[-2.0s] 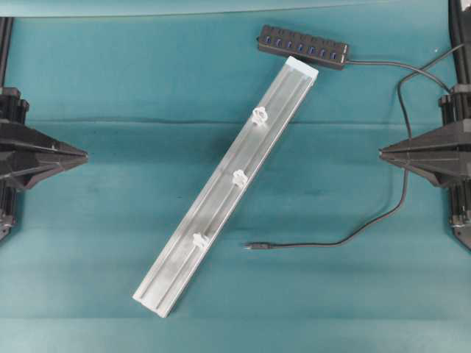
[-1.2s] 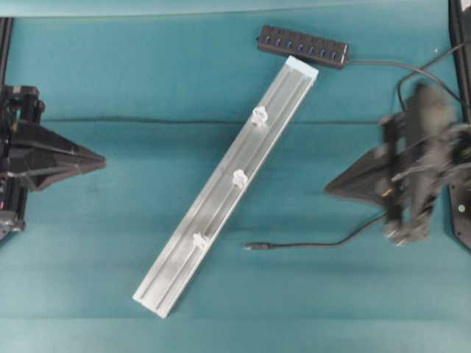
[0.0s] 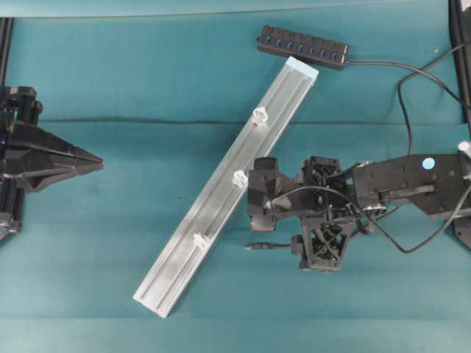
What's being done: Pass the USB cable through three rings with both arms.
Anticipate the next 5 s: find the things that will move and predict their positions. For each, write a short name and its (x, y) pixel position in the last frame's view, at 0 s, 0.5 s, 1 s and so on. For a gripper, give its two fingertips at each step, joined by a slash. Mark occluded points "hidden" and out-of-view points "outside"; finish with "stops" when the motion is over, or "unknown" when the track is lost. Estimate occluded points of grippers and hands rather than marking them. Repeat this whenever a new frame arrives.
black USB cable: (405, 169) (405, 169) (405, 169) (405, 169) (405, 169) (410, 163) (406, 131) (396, 85) (411, 57) (394, 48) (383, 41)
robot's left gripper: (96, 161)/(96, 161) (95, 161)/(95, 161) (95, 161)/(95, 161) (94, 161)/(94, 161) (94, 160)/(94, 160) (94, 161)/(94, 161) (93, 162)/(93, 162) (91, 158)/(91, 158) (88, 154)/(88, 154) stops
robot's right gripper: (293, 250)/(294, 208) (283, 268)/(282, 228) (279, 269)/(278, 230) (279, 264)/(278, 227) (279, 262)/(279, 238) (281, 255)/(281, 248) (282, 214)/(282, 207) (314, 121)/(314, 114) (331, 65)/(330, 58) (308, 74)/(304, 68) (305, 84)/(301, 79)

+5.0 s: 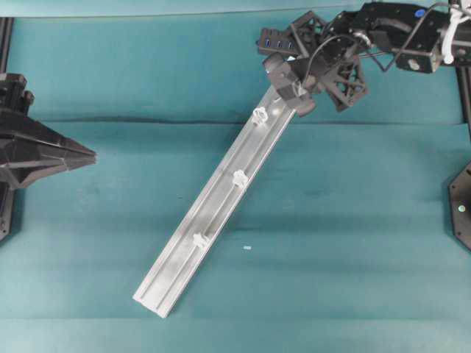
black USB cable: (383, 40) (368, 25) (357, 23) (353, 26) (353, 26) (353, 26) (353, 26) (353, 26) (351, 26) stops
robot's left gripper: (88, 154)/(88, 154) (90, 156)/(90, 156) (98, 152)/(98, 152) (153, 117)/(155, 142) (204, 85)/(219, 130) (233, 109)/(250, 145) (240, 117)/(258, 151) (247, 106)/(266, 139) (250, 109)/(264, 134) (256, 121)/(258, 124) (255, 122)/(257, 125)
robot's right gripper: (304, 84)/(301, 79) (291, 95)/(287, 90) (279, 107)/(275, 102) (275, 110)/(271, 104) (274, 110)/(271, 104) (272, 111)/(269, 105) (272, 113)/(268, 107) (272, 112)/(268, 107) (271, 112)/(268, 107) (271, 112)/(268, 107) (274, 118)/(265, 102)

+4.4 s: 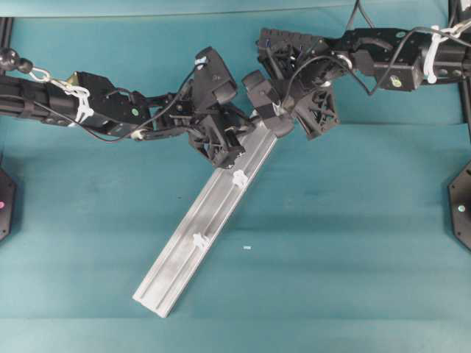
black USB cable: (350, 26) (348, 24) (347, 23) (344, 22) (341, 22) (340, 22) (340, 22) (340, 24) (339, 22) (335, 26) (331, 29)
robot's left gripper: (256, 121)/(258, 124) (256, 120)/(258, 124) (246, 134)/(248, 137) (237, 136)/(239, 139) (237, 138)/(240, 141) (237, 140)/(239, 142) (237, 142)/(240, 145) (233, 145)/(235, 149) (194, 149)/(215, 183) (159, 153)/(175, 190) (148, 147)/(162, 184)
robot's right gripper: (271, 113)/(268, 107) (271, 113)/(267, 106) (277, 126)/(260, 85) (255, 147)/(235, 107) (252, 145)/(232, 106) (254, 140)/(240, 113) (248, 130)/(245, 124) (248, 132)/(245, 126) (258, 134)/(254, 129) (265, 145)/(261, 140) (263, 157)/(258, 152)

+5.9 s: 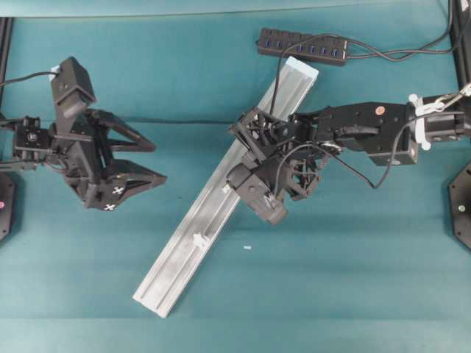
black USB cable: (324, 36) (324, 36) (324, 36) (324, 36) (324, 36) (324, 36) (324, 36) (324, 36) (324, 37) (321, 46) (318, 52)
robot's left gripper: (156, 141)/(168, 179) (186, 143)/(198, 179) (212, 153)/(228, 187) (216, 167)/(234, 198) (226, 166)/(244, 197) (229, 171)/(242, 194) (238, 180)/(241, 186) (238, 181)/(241, 186) (237, 185)/(240, 190) (220, 198)/(223, 202) (213, 197)/(215, 200)
robot's right gripper: (246, 171)/(241, 166) (245, 172)/(241, 167) (245, 172)/(241, 167) (245, 173)/(241, 167) (246, 173)/(242, 167) (246, 172)/(242, 167) (247, 173)/(242, 168) (246, 174)/(241, 168) (261, 191)/(239, 153) (256, 191)/(236, 151) (238, 199)/(219, 161)

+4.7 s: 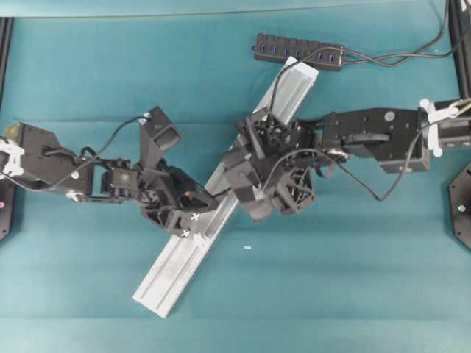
black USB cable: (319, 50) (317, 53) (316, 53) (316, 53) (315, 59) (313, 65) (312, 73) (310, 84) (309, 88) stops
robot's left gripper: (217, 198)/(219, 201) (213, 196)/(215, 200) (212, 196)/(214, 200) (206, 190)/(216, 207) (165, 193)/(181, 223) (126, 189)/(132, 221) (111, 182)/(113, 215) (108, 182)/(109, 214) (119, 186)/(119, 217) (160, 219)/(164, 251) (177, 229)/(187, 260)
robot's right gripper: (250, 195)/(230, 156) (237, 203)/(217, 167) (227, 191)/(224, 186) (227, 190)/(224, 185) (226, 194)/(223, 189) (224, 208)/(220, 204) (219, 219)/(215, 215) (207, 235)/(203, 231) (203, 238)/(199, 234) (203, 234)/(199, 230) (203, 234)/(199, 229)

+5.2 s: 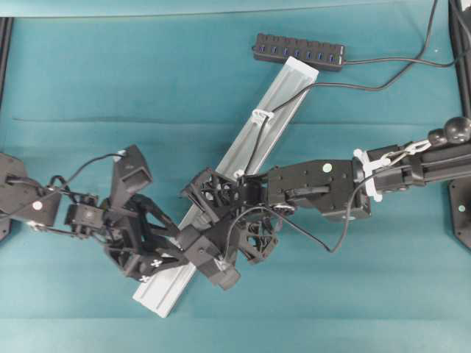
black USB cable: (309, 88) (309, 88) (309, 88) (309, 88) (308, 90) (305, 96) (301, 103) (297, 109) stops
robot's left gripper: (181, 230)/(192, 261) (187, 235)/(198, 260) (193, 245)/(195, 249) (193, 245)/(195, 249) (193, 247)/(195, 251) (175, 257)/(177, 261) (150, 261)/(152, 264) (138, 255)/(139, 259) (134, 254)/(135, 258) stops
robot's right gripper: (202, 234)/(198, 229) (202, 234)/(198, 229) (202, 233)/(198, 229) (202, 234)/(198, 229) (219, 244)/(188, 209) (213, 224)/(188, 186) (224, 194)/(211, 150) (230, 173)/(229, 125) (230, 170)/(230, 122) (241, 170)/(241, 122) (239, 177)/(238, 128)

